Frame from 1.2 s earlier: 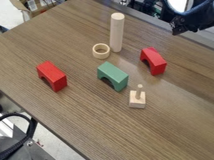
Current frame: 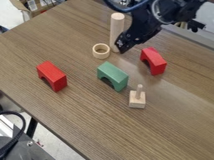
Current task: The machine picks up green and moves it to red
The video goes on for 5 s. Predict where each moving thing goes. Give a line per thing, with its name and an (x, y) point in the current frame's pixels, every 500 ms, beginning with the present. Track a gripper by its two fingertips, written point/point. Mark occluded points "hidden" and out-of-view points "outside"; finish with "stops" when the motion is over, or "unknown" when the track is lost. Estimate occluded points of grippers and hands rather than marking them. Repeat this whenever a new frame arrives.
green arch block: (113, 76) (113, 76) (113, 74) (114, 70) (114, 65) (133, 38) (144, 35) (153, 39) (157, 43) (155, 45) (153, 49)
black robot gripper: (120, 51)/(139, 41) (110, 60)/(128, 50) (103, 66)/(121, 55) (102, 68)/(119, 57) (101, 70)/(118, 59) (118, 41)/(136, 30) (130, 37)/(148, 27) (140, 41)/(158, 32) (146, 44)/(163, 35) (143, 46)/(161, 38) (140, 50)/(159, 41)

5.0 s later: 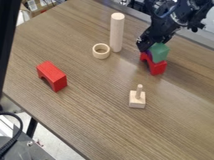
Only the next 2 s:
black robot gripper: (140, 50)/(159, 41) (140, 50)/(159, 41) (136, 46)/(155, 37) (127, 36)/(144, 27) (117, 27)/(134, 16)

